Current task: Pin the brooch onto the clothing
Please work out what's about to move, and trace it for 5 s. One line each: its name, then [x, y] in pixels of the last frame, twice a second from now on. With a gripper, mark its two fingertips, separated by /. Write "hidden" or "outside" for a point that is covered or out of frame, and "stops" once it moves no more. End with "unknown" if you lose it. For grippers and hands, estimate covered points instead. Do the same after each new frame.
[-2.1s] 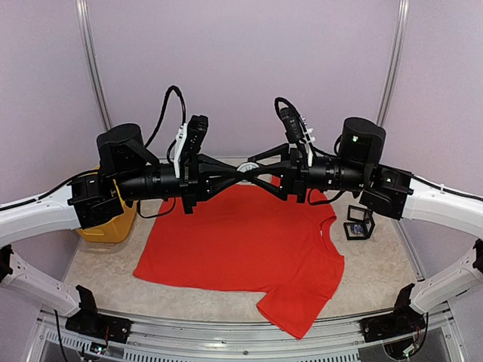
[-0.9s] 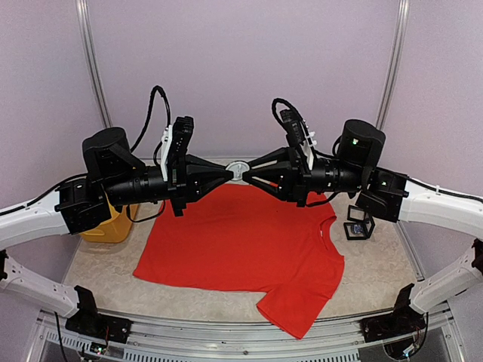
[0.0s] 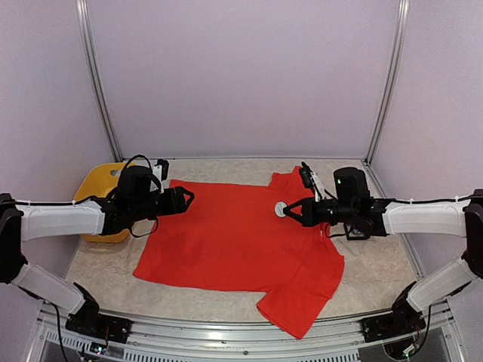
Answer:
round dark blue brooch with white back: [281, 210] [288, 213] [295, 213] [297, 218] [295, 236] [286, 251] [281, 259] stops
robot's left gripper: [177, 198]/[194, 196] [158, 238]/[171, 232] [260, 220]/[269, 238] [276, 255]/[276, 271] [276, 268]/[276, 269] [276, 264]/[276, 264] [276, 263]/[276, 263] [275, 260]/[275, 270] [273, 249]/[274, 257] [273, 259]/[274, 260] [275, 260]/[275, 260]
robot's right gripper: [284, 210]/[285, 210] [301, 237]/[301, 237] [298, 213]/[299, 213] [301, 222]/[301, 222] [298, 239]/[298, 239] [288, 259]/[288, 259] [285, 264]/[285, 264] [285, 262]/[285, 262] [283, 265]/[283, 264] [283, 265]/[283, 264] [281, 272]/[285, 257]

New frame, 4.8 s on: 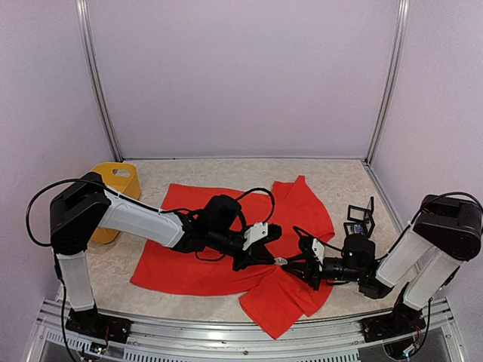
robot's left gripper: [274, 261]/[274, 262] [275, 260]/[275, 260] [273, 261]/[273, 261] [273, 262]/[273, 262] [272, 262]/[272, 262] [272, 257]/[272, 263] [267, 260]/[268, 266] [273, 266]/[273, 267] [275, 267]/[275, 267] [274, 267]/[275, 268] [264, 260]/[267, 276]
robot's right gripper: [282, 268]/[283, 262] [284, 275]/[288, 266] [285, 272]/[285, 272] [280, 271]/[282, 266] [282, 265]/[284, 259] [281, 266]/[281, 266] stops

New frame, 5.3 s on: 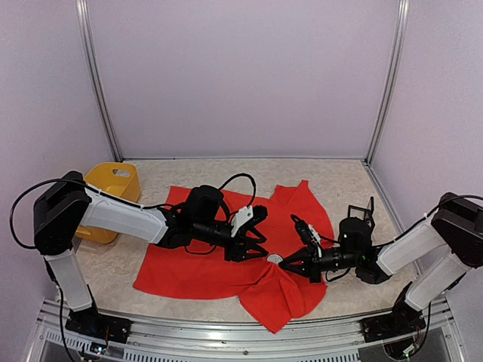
robot's left gripper: [265, 242]/[267, 254] [269, 256]/[269, 259] [271, 259]/[271, 259] [270, 259]/[270, 259] [270, 262]/[270, 262] [269, 262]/[269, 262] [269, 261]/[269, 262] [268, 260]/[268, 261] [268, 257]/[268, 257] [268, 256]/[268, 256] [268, 261]/[268, 262]
robot's right gripper: [280, 265]/[280, 265] [279, 265]/[279, 264] [280, 266]/[281, 260] [280, 273]/[280, 272] [277, 270]/[277, 270] [282, 276]/[285, 262] [273, 267]/[275, 254] [271, 264]/[274, 253] [272, 257]/[275, 251] [273, 255]/[275, 252] [284, 254]/[290, 245]

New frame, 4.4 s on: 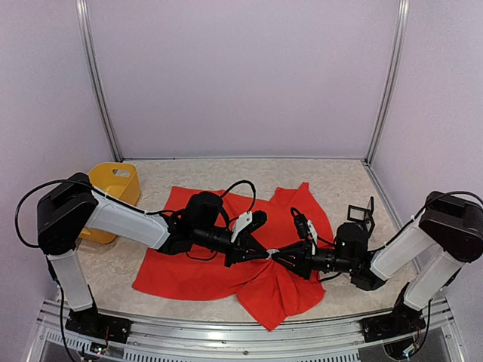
round dark blue brooch with white back: [272, 253] hidden hidden [272, 270] [262, 265] hidden [262, 265] stops
red T-shirt: [242, 249] [242, 249] [242, 249] [241, 245] [237, 238] stops
robot's left gripper: [268, 256]/[268, 256] [267, 258]/[267, 259] [275, 282]/[269, 303] [211, 229]/[221, 233] [180, 217]/[191, 217] [180, 195]/[194, 196] [173, 185]/[193, 187] [173, 189]/[194, 192] [175, 190]/[195, 193] [176, 191]/[196, 194] [179, 195]/[198, 198]
robot's right gripper: [273, 255]/[275, 252] [281, 258]/[286, 250] [297, 237]/[306, 233] [308, 234]/[312, 233] [300, 198]/[304, 197] [268, 290]/[269, 289] [288, 231]/[303, 226] [348, 219]/[360, 216] [350, 226]/[358, 223] [350, 230]/[359, 225] [353, 228]/[359, 224]

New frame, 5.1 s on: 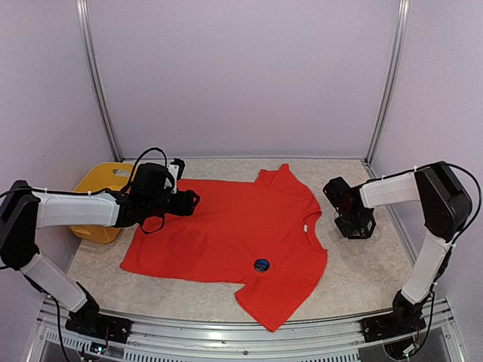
round blue patterned brooch with white back: hidden hidden hidden hidden [285, 137] [267, 152] [260, 158] [247, 189] stops
robot's left gripper: [179, 195]/[198, 199] [182, 196]/[201, 200] [183, 197]/[202, 201] [187, 195]/[205, 201] [214, 179]/[230, 195] [233, 135]/[241, 156] [225, 125]/[229, 144] [240, 163]/[243, 176] [234, 167]/[236, 188] [239, 173]/[239, 184] [244, 182]/[244, 183]
robot's right gripper: [354, 228]/[359, 224] [359, 226]/[361, 224] [363, 224]/[365, 223] [362, 217]/[362, 217] [309, 128]/[310, 128] [273, 148]/[273, 148] [262, 158]/[262, 158] [253, 185]/[253, 185] [254, 188]/[253, 188] [253, 186]/[253, 185] [254, 184]/[254, 184]

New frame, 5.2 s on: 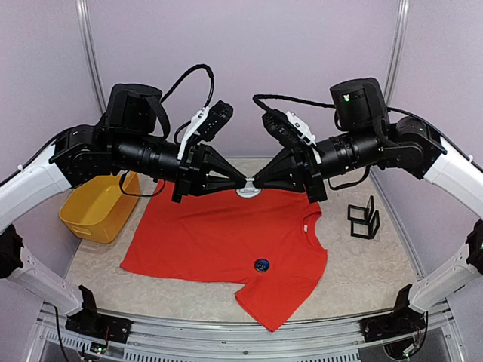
round blue patterned brooch with white back: [248, 188] [237, 168] [226, 148] [221, 145] [221, 150] [236, 172] [243, 185] [240, 186] [239, 179] stops
robot's left gripper: [245, 181]/[245, 181] [227, 165]/[227, 166] [214, 146]/[214, 146] [209, 143]/[209, 143] [211, 143]/[212, 147] [217, 137]/[222, 162] [238, 182]/[239, 192] [235, 188]/[235, 188] [233, 181]/[233, 181] stops
robot's right gripper: [254, 183]/[254, 183] [263, 174]/[268, 149] [236, 160]/[236, 152] [228, 156]/[228, 151] [227, 152]/[227, 152] [253, 172]/[253, 172] [248, 189]/[248, 188] [251, 199]/[251, 179] [243, 185]/[244, 164] [238, 184]/[239, 170] [236, 183]/[239, 165]

